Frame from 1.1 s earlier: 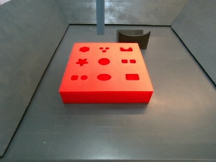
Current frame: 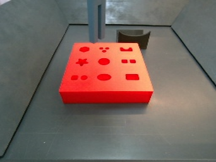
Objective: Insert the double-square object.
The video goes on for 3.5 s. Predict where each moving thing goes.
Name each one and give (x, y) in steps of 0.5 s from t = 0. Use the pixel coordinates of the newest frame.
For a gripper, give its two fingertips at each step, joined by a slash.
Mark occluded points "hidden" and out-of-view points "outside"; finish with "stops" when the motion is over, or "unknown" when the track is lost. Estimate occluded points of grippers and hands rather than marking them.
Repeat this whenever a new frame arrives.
blue double-square peg: (97, 15) (97, 16) (108, 16) (120, 16) (131, 22) (134, 31) (133, 41) (132, 47)
robot gripper: outside outside outside outside (138, 18)/(136, 15) (137, 25)/(136, 22) (135, 37)/(134, 33) (135, 44)/(134, 40)

